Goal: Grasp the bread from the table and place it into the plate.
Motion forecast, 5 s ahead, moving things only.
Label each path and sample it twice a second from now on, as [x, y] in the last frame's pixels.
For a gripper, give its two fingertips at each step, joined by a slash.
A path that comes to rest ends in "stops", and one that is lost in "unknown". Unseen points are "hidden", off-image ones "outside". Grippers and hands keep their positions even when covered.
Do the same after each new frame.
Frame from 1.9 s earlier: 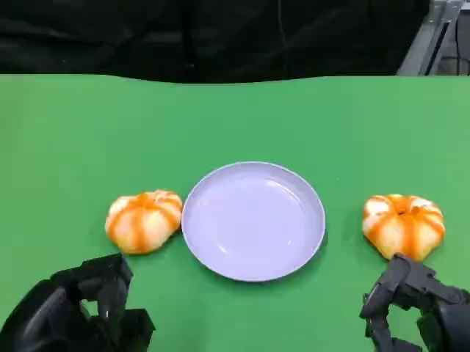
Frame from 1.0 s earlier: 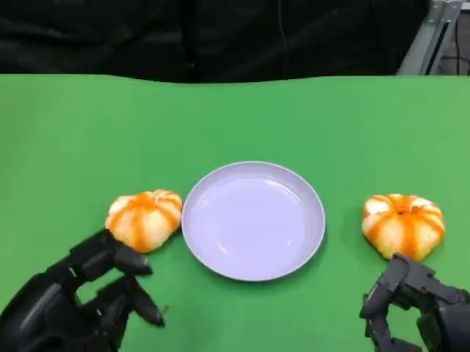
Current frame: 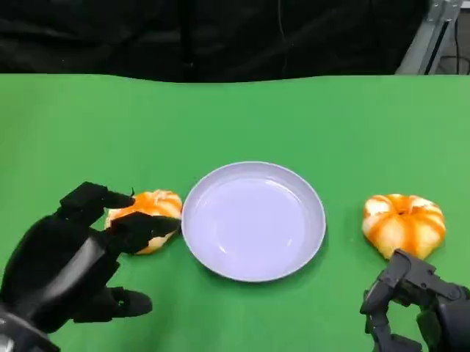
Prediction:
orange-striped bread roll: [144, 221] [144, 221] [144, 221] [144, 221] [145, 219] [145, 217] [148, 215] [151, 213] [152, 187] [180, 160] [244, 167]
left gripper: [151, 305]/[181, 223] [148, 277]/[173, 201] [159, 270]/[165, 193] [167, 265]/[162, 197] [161, 255]/[153, 198] [161, 251]/[155, 196] [162, 246]/[160, 196] [163, 240]/[165, 197] [166, 211]/[162, 170] [192, 186]/[186, 142] [250, 198]/[252, 150]

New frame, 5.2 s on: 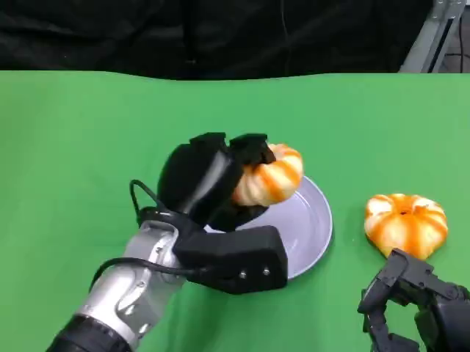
orange-striped bread roll: [264, 175] [272, 200] [274, 215] [276, 224] [278, 229] [279, 232] [279, 232] [277, 231] [275, 231] [278, 231] [279, 232]
left gripper: [269, 207]/[274, 159] [274, 233]/[283, 184] [268, 247]/[286, 189] [269, 250]/[286, 182] [277, 245]/[283, 167] [255, 244]/[264, 182] [211, 251]/[228, 222] [183, 295]/[185, 262] [156, 338]/[141, 301] [146, 351]/[121, 337] [148, 351]/[122, 338]

